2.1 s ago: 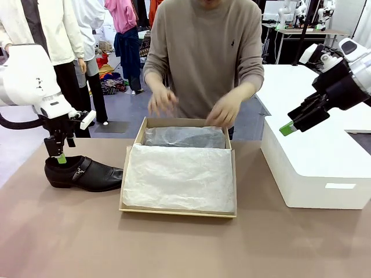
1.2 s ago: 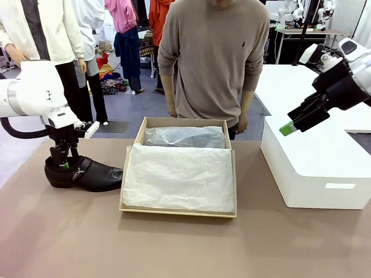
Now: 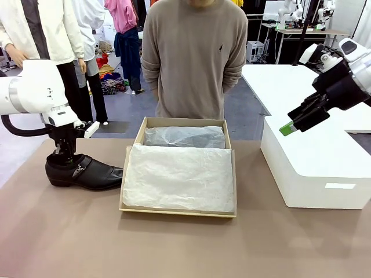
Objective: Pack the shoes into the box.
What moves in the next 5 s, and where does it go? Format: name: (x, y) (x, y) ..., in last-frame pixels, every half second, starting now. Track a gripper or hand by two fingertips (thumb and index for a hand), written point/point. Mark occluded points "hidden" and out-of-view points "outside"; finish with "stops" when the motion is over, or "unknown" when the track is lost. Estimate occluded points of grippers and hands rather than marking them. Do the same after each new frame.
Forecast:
black leather shoe: (84, 173) (79, 171) (59, 151) (61, 130) (64, 108) (63, 114) (76, 107) (91, 101) (106, 95) (116, 93) (132, 92)
robot's left gripper: (71, 168)/(72, 167) (65, 166)/(66, 165) (43, 148)/(43, 147) (37, 121)/(37, 121) (45, 107)/(45, 107) (45, 112)/(45, 112) (59, 104)/(58, 104) (77, 101)/(76, 101) (98, 94)/(96, 94) (100, 95)/(98, 95) (105, 96)/(104, 96)

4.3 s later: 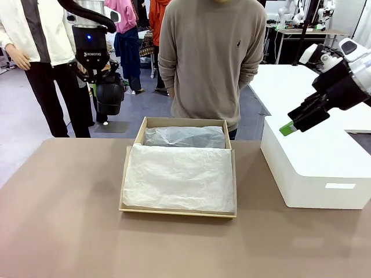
black leather shoe: (110, 94) (126, 93) (141, 92) (157, 91) (159, 90) (164, 95) (177, 103) (184, 116) (184, 125) (185, 126) (188, 130)
robot's left gripper: (100, 95)/(99, 95) (100, 96)/(98, 96) (128, 94)/(127, 95) (159, 95)/(158, 95) (165, 95)/(164, 95) (170, 97)/(169, 98) (191, 108)/(190, 109) (200, 121)/(199, 121) (200, 130)/(200, 131) (201, 131)/(200, 131) (203, 134)/(203, 135)

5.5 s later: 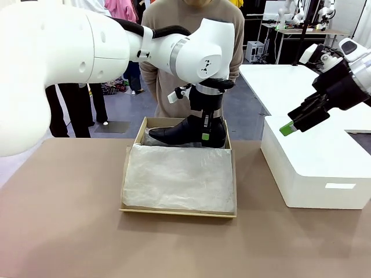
black leather shoe: (190, 133) (186, 135) (185, 137) (187, 141) (187, 147) stops
hand on the left: outside outside outside outside outside outside outside outside (165, 127)/(161, 133) (167, 128)/(163, 134) (169, 131)/(167, 139)
hand on the right: outside outside outside outside outside outside outside outside (233, 136)/(235, 139) (228, 137)/(232, 140) (214, 140)/(218, 144)
robot's left gripper: (206, 137)/(206, 137) (203, 138)/(203, 138) (202, 140)/(202, 140) (205, 143)/(205, 144) (206, 144)/(206, 147) (204, 121)/(204, 131) (200, 103)/(199, 117) (202, 107)/(201, 121) (202, 106)/(201, 120) (204, 94)/(185, 105) (182, 96)/(152, 98)

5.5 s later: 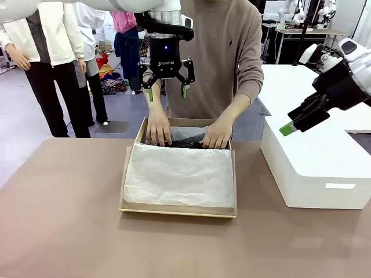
white tissue paper: (180, 176) (180, 176) (180, 175) (180, 173) (182, 166) (183, 158) (183, 149) (183, 138) stops
hand on the left: (170, 134)/(170, 144) (170, 136)/(172, 146) (168, 139)/(166, 148) (161, 136)/(153, 142) (166, 142)/(159, 151) (171, 149)/(165, 160) (175, 138)/(169, 150) (179, 117)/(170, 128) (169, 127)/(162, 132) (177, 112)/(165, 120) (201, 103)/(195, 109)
hand on the right: (200, 142)/(205, 148) (199, 138)/(203, 145) (204, 142)/(206, 149) (204, 138)/(209, 145) (201, 147)/(207, 155) (199, 156)/(205, 165) (197, 143)/(202, 153) (195, 116)/(198, 127) (191, 114)/(199, 130) (194, 110)/(201, 129) (251, 104)/(254, 114)
robot's left gripper: (183, 97)/(154, 99) (179, 96)/(149, 97) (138, 99)/(114, 93) (113, 102)/(105, 93) (117, 103)/(106, 94) (106, 101)/(99, 91) (83, 105)/(82, 94) (85, 112)/(86, 104) (88, 113)/(89, 111) (89, 109)/(89, 109) (90, 110)/(90, 110)

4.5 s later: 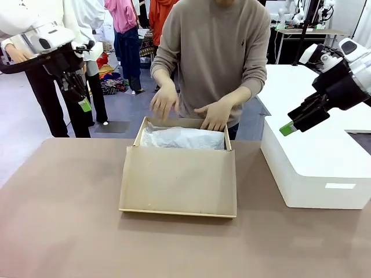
hand on the left: (177, 112)/(165, 120) (201, 103)/(195, 109) (172, 121)/(169, 126) outside outside outside outside outside outside outside outside
hand on the right: (194, 110)/(201, 129) (251, 104)/(254, 114) (242, 136)/(245, 140) outside outside outside outside outside outside outside outside
robot's left gripper: (89, 109)/(89, 109) (90, 110)/(90, 110) (92, 118)/(92, 117) (93, 133)/(93, 132) (101, 144)/(102, 144) (104, 150)/(105, 150) (104, 149)/(104, 149) (106, 156)/(106, 156) (112, 159)/(112, 159) (118, 162)/(118, 162) (124, 165)/(124, 165)

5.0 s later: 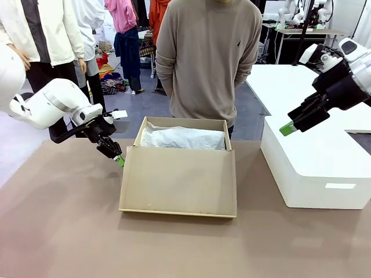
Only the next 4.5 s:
cardboard shoebox with hinged lid: (180, 168) (180, 168) (180, 168) (180, 168) (181, 164) (181, 157) (182, 150) (182, 146) stops
robot's left gripper: (124, 165)/(124, 165) (129, 166)/(129, 166) (133, 167)/(133, 167) (133, 168)/(133, 168) (133, 169)/(133, 169) (133, 166)/(133, 166) (132, 158)/(132, 158) (134, 143)/(135, 143) (141, 131)/(141, 131) (139, 131)/(139, 131)

